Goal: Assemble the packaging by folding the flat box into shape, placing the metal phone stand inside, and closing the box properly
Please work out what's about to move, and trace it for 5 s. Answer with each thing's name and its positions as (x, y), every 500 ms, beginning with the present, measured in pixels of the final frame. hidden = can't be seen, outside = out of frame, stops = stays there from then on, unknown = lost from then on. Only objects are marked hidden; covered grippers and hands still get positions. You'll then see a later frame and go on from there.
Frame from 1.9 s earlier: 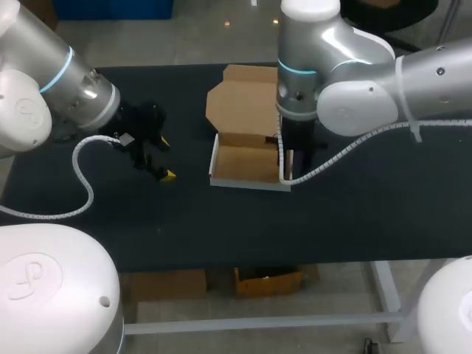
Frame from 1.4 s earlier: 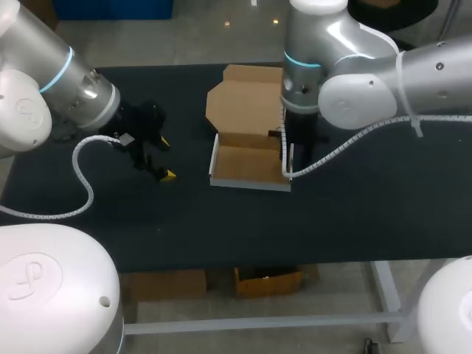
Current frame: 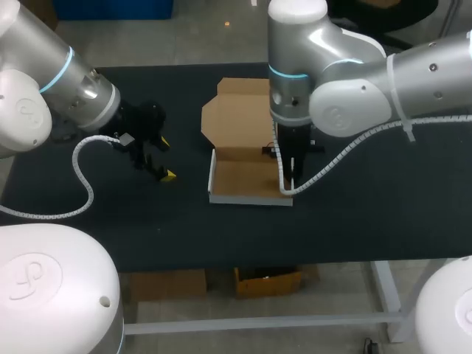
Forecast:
robot's left gripper: (167, 159) (167, 159) (167, 159) (167, 160) (167, 160) (167, 160) (167, 160) (167, 160) (167, 160) (165, 158) (152, 156)
robot's right gripper: (296, 177) (295, 182) (294, 182) (297, 175) (316, 171) (333, 170) (348, 169) (351, 170) (350, 170) (358, 174) (381, 179)

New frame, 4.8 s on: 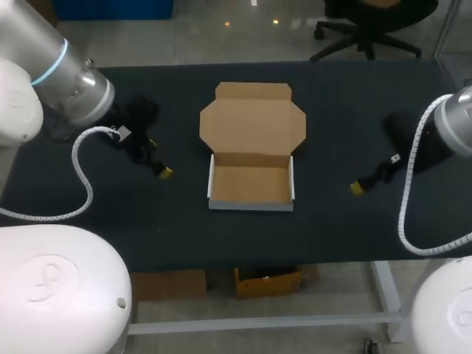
robot's left gripper: (160, 158) (143, 155) (133, 154) (131, 156) (121, 164) (114, 166) (109, 166) (112, 164) (109, 162) (111, 155) (107, 155)
robot's right gripper: (371, 179) (390, 175) (407, 175) (406, 176) (419, 182) (432, 188) (437, 186) (433, 186) (449, 184) (446, 186) (448, 188)

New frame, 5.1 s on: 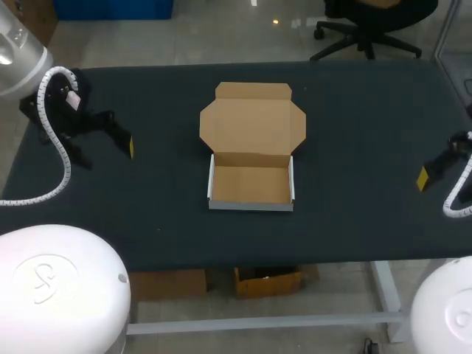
robot's left gripper: (107, 155) (110, 158) (112, 159) (111, 157) (108, 158) (104, 153) (96, 156) (90, 161) (83, 162) (72, 162) (70, 161)

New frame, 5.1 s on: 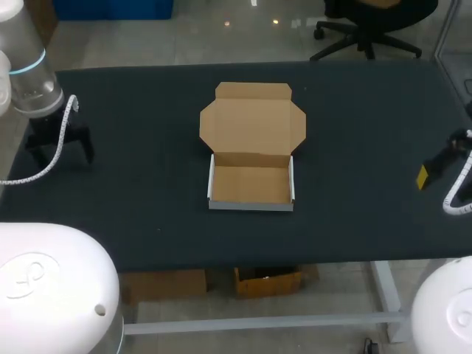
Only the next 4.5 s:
robot's left gripper: (70, 161) (70, 161) (70, 161) (70, 155) (64, 151) (62, 146) (63, 142) (63, 138) stops

